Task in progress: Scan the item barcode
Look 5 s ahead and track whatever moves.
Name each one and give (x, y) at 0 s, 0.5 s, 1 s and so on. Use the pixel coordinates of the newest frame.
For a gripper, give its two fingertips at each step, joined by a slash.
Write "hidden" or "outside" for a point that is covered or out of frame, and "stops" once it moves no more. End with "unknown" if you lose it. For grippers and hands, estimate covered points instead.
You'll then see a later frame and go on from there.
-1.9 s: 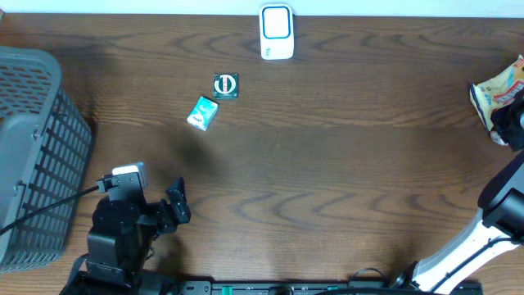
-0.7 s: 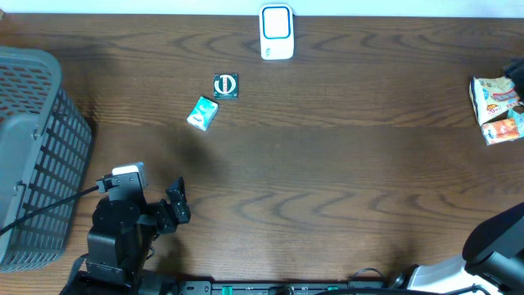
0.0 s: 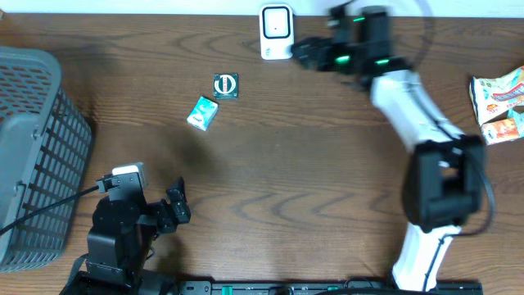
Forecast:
teal tissue pack: (202, 113) (202, 113) (202, 113) (205, 112) (243, 118) (257, 124) (262, 125) (267, 122) (272, 120) (278, 102) (293, 87)
robot's right gripper: (277, 53)/(295, 54) (205, 100)/(219, 102) (199, 116)/(214, 118) (208, 114)/(213, 115) (249, 118)/(249, 118) (255, 120)/(273, 117) (258, 122)/(275, 119) (256, 127)/(260, 127) (274, 117)/(275, 117) (280, 100)/(280, 100) (296, 86)/(296, 86)

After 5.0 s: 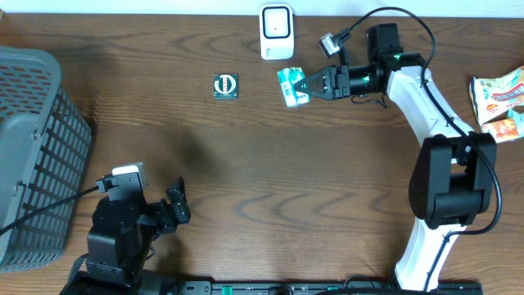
robot's right gripper: (296, 86)/(296, 86) (303, 83)/(303, 83) (302, 83)/(302, 83) (299, 85)/(299, 85) (293, 88)/(293, 88) (293, 88)/(293, 88) (293, 89)/(293, 89) (287, 120)/(287, 120) (279, 62)/(279, 62) outside (279, 24)/(279, 24)

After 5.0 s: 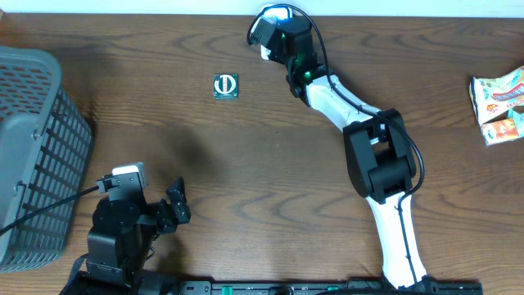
teal tissue pack: hidden hidden hidden hidden (507, 112) (500, 126) stops
robot's right gripper: (279, 24)/(279, 24) (287, 24)/(287, 24) (337, 10)/(337, 10) (471, 66)/(471, 66) outside (511, 109)/outside (470, 88)/(490, 106) (404, 65)/(426, 75) (279, 55)/(306, 50) (214, 81)/(247, 68) (216, 95)/(243, 83)

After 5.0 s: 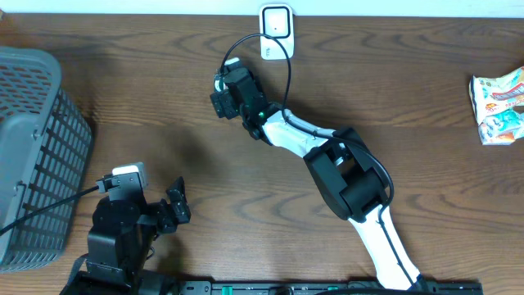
dark green square box with white circle: (226, 86) (228, 85) (228, 85) (228, 85) (228, 85) (228, 85) (229, 85) (229, 86) (229, 86) (232, 90) (235, 93)
robot's right gripper: (216, 95)/(243, 83) (229, 102)/(254, 92) (221, 72)/(250, 61) (215, 85)/(240, 75) (232, 79)/(232, 79) (229, 90)/(229, 90) (247, 103)/(247, 103) (230, 57)/(230, 57) (225, 73)/(225, 73) (232, 88)/(232, 88) (244, 97)/(244, 97)

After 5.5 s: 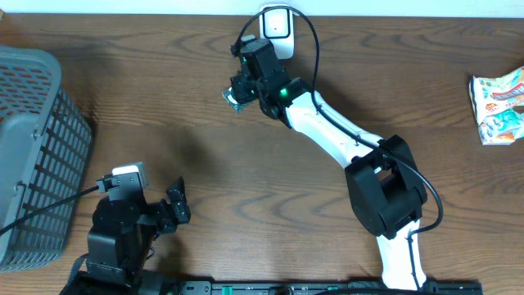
robot's right gripper: (238, 77)/(238, 77) (240, 101)/(240, 101) (264, 119)/(264, 119) (233, 63)/(233, 63) (223, 70)/(223, 70) (233, 91)/(233, 91) (248, 112)/(248, 112) (256, 104)/(256, 104) (220, 51)/(222, 50) (209, 51)/(209, 51) (221, 79)/(221, 79)

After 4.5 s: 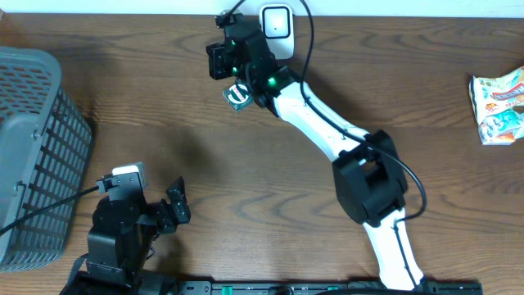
dark green square box with white circle: (238, 97) (238, 97) (238, 97) (246, 102) (248, 105) (249, 107) (250, 107) (250, 107) (250, 107) hidden (278, 119)
robot's right gripper: (209, 51)/(209, 51) (221, 79)/(221, 79) (234, 88)/(234, 88) (256, 102)/(256, 102) (280, 109)/(280, 109) (238, 79)/(260, 70) (223, 98)/(248, 74) (230, 90)/(235, 87) (238, 101)/(238, 101) (262, 112)/(262, 112) (271, 96)/(292, 94)

